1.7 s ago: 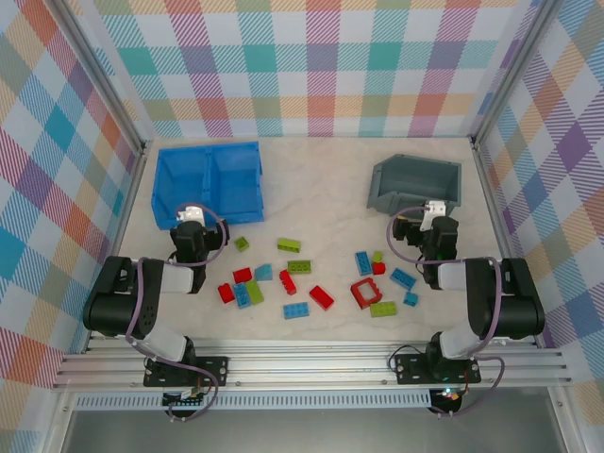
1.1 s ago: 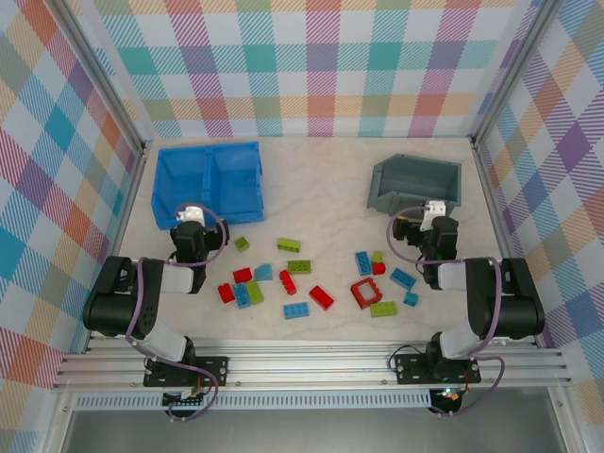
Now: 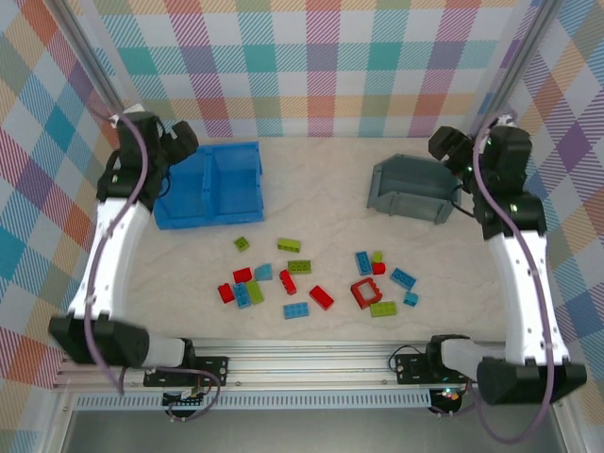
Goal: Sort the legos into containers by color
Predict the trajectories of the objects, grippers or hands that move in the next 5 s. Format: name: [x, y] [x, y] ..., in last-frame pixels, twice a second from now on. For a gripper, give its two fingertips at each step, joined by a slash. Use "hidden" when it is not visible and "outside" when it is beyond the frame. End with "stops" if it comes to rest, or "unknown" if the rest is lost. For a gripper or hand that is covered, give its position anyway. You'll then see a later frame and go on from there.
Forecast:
blue two-compartment bin: [208, 185] [208, 185] [208, 185] [208, 185] [208, 185] [208, 185] [215, 184] [251, 176] [278, 177] stops
gray bin: [414, 187] [414, 186] [413, 185] [413, 185] [405, 186] [382, 184] [359, 182] [355, 184] [366, 185] [372, 185] [372, 185]
robot's left gripper: [150, 152]/[184, 134] [186, 193]/[212, 180] [190, 189]/[215, 177] [214, 179]/[237, 169] [253, 175]/[274, 168] [209, 181]/[232, 173] [199, 184]/[211, 181] [243, 179]/[243, 179] [265, 185]/[276, 184] [262, 163]/[280, 155] [273, 179]/[282, 175]
robot's right gripper: [439, 136]/[465, 154] [415, 183]/[425, 208] [411, 190]/[416, 211] [411, 181]/[416, 202] [412, 197]/[415, 206] [405, 188]/[407, 190] [379, 179]/[381, 180] [375, 180]/[378, 181] [389, 181]/[392, 181] [394, 181]/[397, 182] [394, 182]/[397, 182]

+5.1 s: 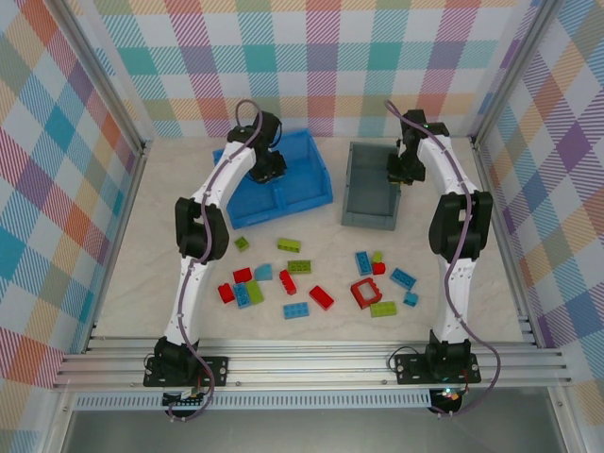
gray bin: [372, 185] [365, 187] [357, 184] stops
red square frame lego: [366, 293] [366, 293] [366, 293] [366, 293] [366, 293] [366, 293] [366, 293] [366, 293] [357, 243] [357, 214] [358, 186]
robot's left gripper: [273, 178]/[277, 176] [270, 181]/[276, 180] [272, 183]/[278, 182] [273, 183]/[284, 182] [261, 157]/[282, 153] [272, 252]/[292, 253] [282, 289]/[300, 293] [286, 286]/[304, 290] [296, 268]/[317, 273] [304, 204]/[326, 202] [303, 207]/[324, 206]
robot's right gripper: [394, 182]/[397, 182] [386, 182]/[389, 183] [376, 178]/[380, 179] [368, 181]/[379, 183] [385, 160]/[403, 165] [360, 279]/[373, 279] [355, 293]/[365, 291] [355, 293]/[360, 292] [348, 241]/[351, 241] [349, 178]/[352, 178] [347, 180]/[354, 179]

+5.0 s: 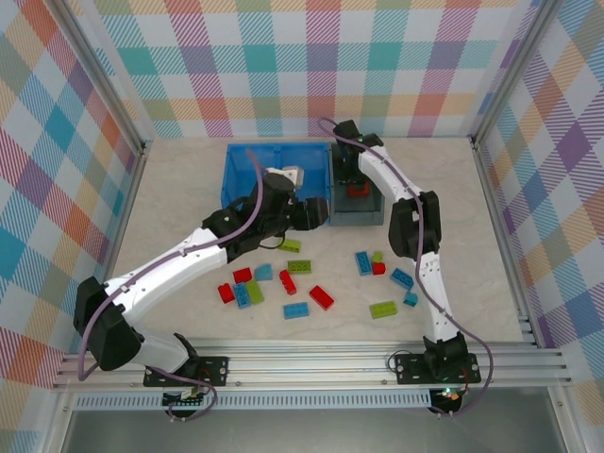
long narrow green lego: [289, 245] [289, 245] [289, 245] [289, 245] [289, 247] [268, 224] [251, 197] [259, 197] [264, 202] hidden [265, 202]
robot's left gripper: [303, 207]/[324, 206] [278, 231]/[300, 229] [279, 253]/[297, 241] [283, 253]/[296, 235] [279, 255]/[288, 241] [274, 243]/[277, 238] [244, 183]/[248, 179] [248, 196]/[260, 191] [241, 185]/[260, 175] [305, 269]/[328, 275] [315, 275]/[337, 283]
robot's right gripper: [347, 180]/[354, 180] [351, 155]/[365, 155] [338, 261]/[359, 254] [346, 268]/[365, 262] [341, 268]/[361, 263] [337, 267]/[356, 262] [326, 263]/[344, 258] [324, 260]/[342, 255] [352, 261]/[374, 263] [392, 261]/[418, 277] [389, 267]/[419, 285]

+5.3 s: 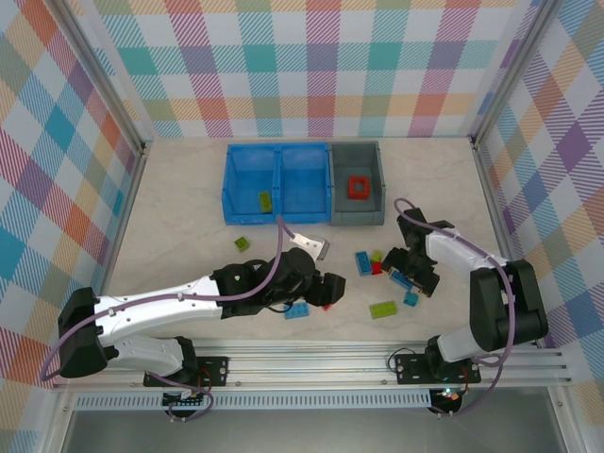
blue rectangular lego: [403, 278] hidden hidden hidden hidden hidden [300, 195] stops
robot's left gripper: [320, 274]/[342, 283] [321, 273]/[343, 281] [263, 243]/[288, 245] [241, 247]/[267, 246] [240, 249]/[266, 249] [227, 252]/[253, 246] [228, 261]/[252, 249] [233, 248]/[250, 239] [237, 244]/[242, 242] [247, 196]/[254, 193] [239, 204]/[256, 200]
robot's right gripper: [390, 273]/[419, 290] [394, 272]/[413, 283] [328, 232]/[350, 235] [296, 209]/[317, 210] [293, 199]/[317, 200] [287, 198]/[315, 196] [283, 282]/[309, 266] [285, 287]/[310, 271] [286, 284]/[312, 270] [302, 260]/[330, 254] [342, 252]/[372, 256]

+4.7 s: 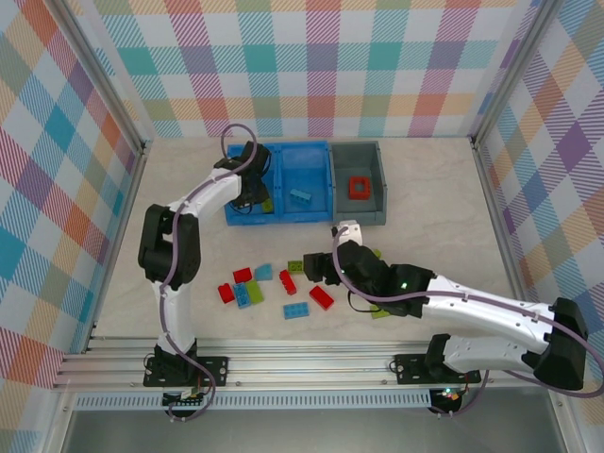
small red lego: hidden [376, 267] [376, 267] [377, 270] hidden hidden hidden [365, 208] hidden [365, 208] [365, 208]
robot's left gripper: [244, 201]/[253, 198] [240, 195]/[258, 189] [292, 241]/[312, 243] [294, 245]/[313, 247] [297, 246]/[316, 249] [294, 238]/[314, 241] [316, 234]/[337, 239] [302, 242]/[325, 247] [263, 248]/[290, 245] [252, 262]/[277, 269] [257, 256]/[272, 277]
robot's right gripper: [309, 256]/[338, 251] [369, 257]/[395, 266] [371, 259]/[387, 273] [373, 266]/[384, 277] [378, 268]/[386, 275] [360, 209]/[369, 213] [352, 201]/[364, 205] [352, 177]/[372, 182] [343, 236]/[364, 235] [328, 283]/[350, 279] [327, 280]/[349, 276]

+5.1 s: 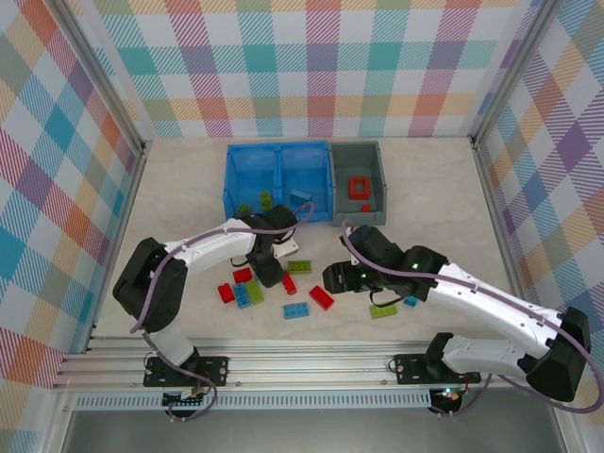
red rectangular lego: [321, 297] [321, 297] [321, 297] [321, 297] [321, 297] [321, 297] hidden [321, 297] hidden [355, 199] [350, 202]
robot's left gripper: [257, 256]/[270, 278] [261, 266]/[269, 280] [268, 255]/[274, 263] [301, 190]/[310, 195] [290, 194]/[306, 202] [292, 176]/[310, 181] [259, 236]/[280, 234] [239, 257]/[258, 252] [250, 253]/[271, 247] [288, 233]/[309, 229] [290, 235]/[311, 232]
robot's right gripper: [327, 280]/[349, 276] [329, 277]/[352, 273] [332, 272]/[354, 268] [330, 242]/[352, 239] [332, 235]/[354, 233] [336, 245]/[358, 244] [315, 304]/[337, 291] [317, 304]/[332, 294] [330, 264]/[341, 260] [350, 198]/[362, 199] [344, 200]/[361, 202]

